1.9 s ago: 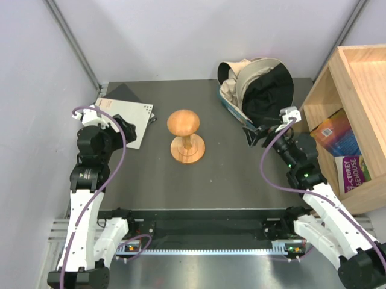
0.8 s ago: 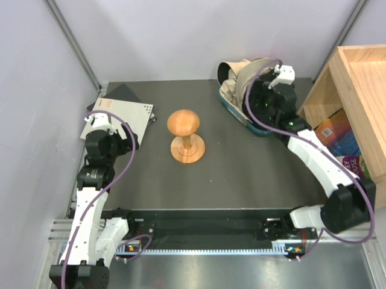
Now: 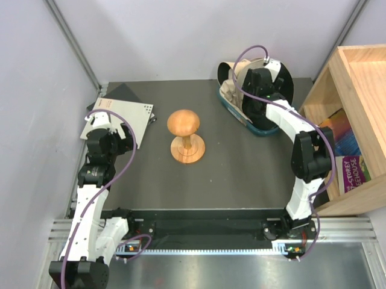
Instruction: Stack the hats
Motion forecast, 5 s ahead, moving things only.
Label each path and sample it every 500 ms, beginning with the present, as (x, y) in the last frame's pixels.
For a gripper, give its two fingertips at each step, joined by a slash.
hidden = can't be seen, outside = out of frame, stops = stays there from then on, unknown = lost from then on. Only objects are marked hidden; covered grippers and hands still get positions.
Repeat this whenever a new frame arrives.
plain black bucket hat: (268, 96) (268, 96) (268, 92) (236, 94) (207, 100) (189, 113) (184, 117) (186, 117) (187, 122) (188, 128) (189, 135)
robot's right gripper: (248, 86)/(268, 92) (253, 86)/(264, 90) (262, 78)/(262, 78) (247, 64)/(247, 64) (205, 94)/(205, 94) (181, 113)/(181, 113) (182, 114)/(182, 114) (183, 105)/(183, 105) (181, 103)/(189, 100) (189, 104)/(202, 98) (201, 125)/(214, 121)

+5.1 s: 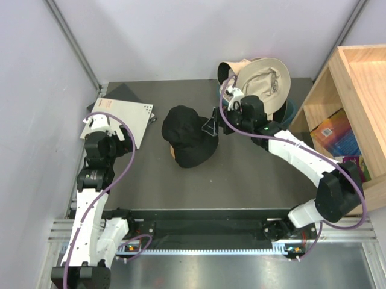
black smiley hat with beige lining: (262, 86) (262, 86) (262, 86) (262, 86) (262, 86) (262, 86) (262, 86) (262, 86) (262, 86) (256, 83) (226, 77)
robot's right gripper: (204, 127)/(218, 124) (211, 136)/(222, 137) (208, 136)/(214, 139) (211, 142)/(211, 142) (212, 143)/(219, 146) (231, 111)/(249, 112) (231, 94)/(248, 95) (235, 92)/(246, 92) (242, 90)/(242, 90) (246, 59)/(246, 59) (208, 52)/(208, 52)

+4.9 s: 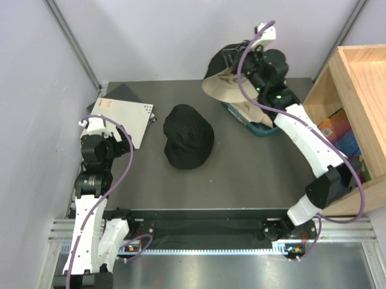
black smiley hat with beige lining: (233, 74) (195, 90) (179, 118) (182, 127) (184, 132) (186, 131) (186, 131) (186, 131) (187, 131) stops
robot's left gripper: (107, 142)/(129, 136) (107, 142)/(129, 136) (107, 142)/(129, 136) (125, 139)/(142, 133) (135, 132)/(148, 124) (140, 127)/(153, 120) (147, 124)/(157, 118) (152, 125)/(160, 119) (154, 126)/(163, 120) (156, 125)/(165, 120) (158, 124)/(167, 119)
robot's right gripper: (223, 51)/(223, 51) (170, 69)/(170, 69) (183, 114)/(183, 114) (191, 134)/(191, 134) (202, 140)/(202, 140) (208, 140)/(208, 140) (208, 142)/(212, 143) (220, 128)/(231, 128) (210, 112)/(220, 106) (204, 115)/(210, 110) (206, 116)/(206, 116)

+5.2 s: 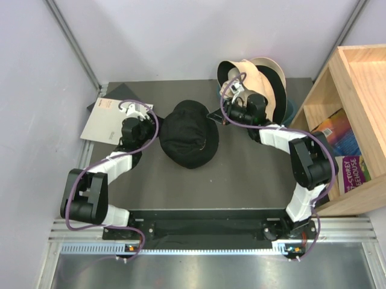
robot's left gripper: (160, 126)/(170, 121) (158, 130)/(168, 125) (152, 133)/(165, 125) (144, 135)/(159, 127) (154, 144)/(169, 136) (145, 138)/(161, 129) (136, 132)/(154, 123) (135, 134)/(153, 125) (136, 134)/(153, 125) (134, 133)/(152, 125) (132, 134)/(150, 125)
robot's right gripper: (208, 115)/(208, 115) (212, 119)/(212, 119) (212, 120)/(215, 120) (218, 109)/(231, 108) (228, 106)/(243, 105) (241, 80)/(259, 80) (239, 75)/(255, 75) (243, 75)/(260, 75) (221, 75)/(238, 72) (224, 86)/(241, 84) (234, 83)/(234, 83)

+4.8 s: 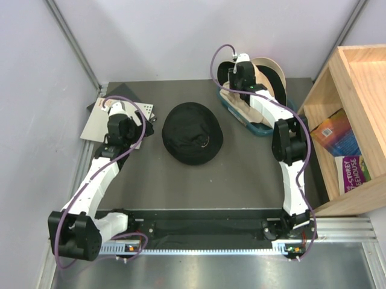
cream bucket hat: (242, 93) (243, 76) (228, 87) (211, 110) (206, 119) (200, 123) (193, 125) (187, 133) stops
robot's left gripper: (133, 134)/(151, 125) (129, 130)/(148, 122) (145, 115)/(162, 117) (164, 109)/(170, 124) (182, 114)/(183, 128) (184, 117)/(184, 117) (173, 116)/(173, 116) (158, 122)/(158, 122) stops
robot's right gripper: (232, 85)/(236, 84) (240, 76)/(240, 76) (237, 68)/(237, 68) (226, 104)/(226, 104) (216, 112)/(216, 112) (214, 102)/(214, 102) (201, 104)/(201, 104) (195, 102)/(209, 93) (208, 124)/(218, 120) (207, 120)/(214, 116) (207, 124)/(211, 121)

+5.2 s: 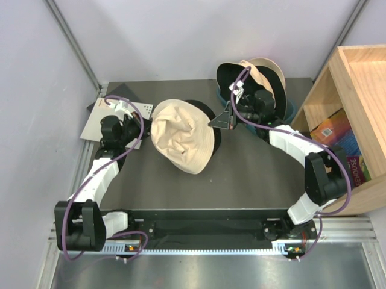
black smiley hat with beige lining: (191, 131) (192, 131) (193, 131) (195, 130) (198, 130) (199, 131) (198, 131) stops
cream bucket hat: (182, 135) (186, 135) (190, 134) (192, 131) (192, 128) (191, 128) (192, 128) (192, 127) (192, 127) (193, 128) (195, 129)
robot's left gripper: (159, 123)/(159, 123) (162, 123)/(162, 123) (165, 124)/(165, 124) (170, 120)/(170, 120) (175, 117)/(175, 117) (175, 116)/(175, 116) stops
robot's right gripper: (209, 123)/(209, 123) (215, 119)/(215, 119) (218, 122)/(218, 122) (220, 123)/(220, 123) (233, 135)/(233, 135) (235, 119)/(245, 120) (223, 118)/(230, 117) (215, 121)/(219, 120) (213, 121)/(213, 121) (217, 124)/(217, 124) (219, 125)/(219, 125)

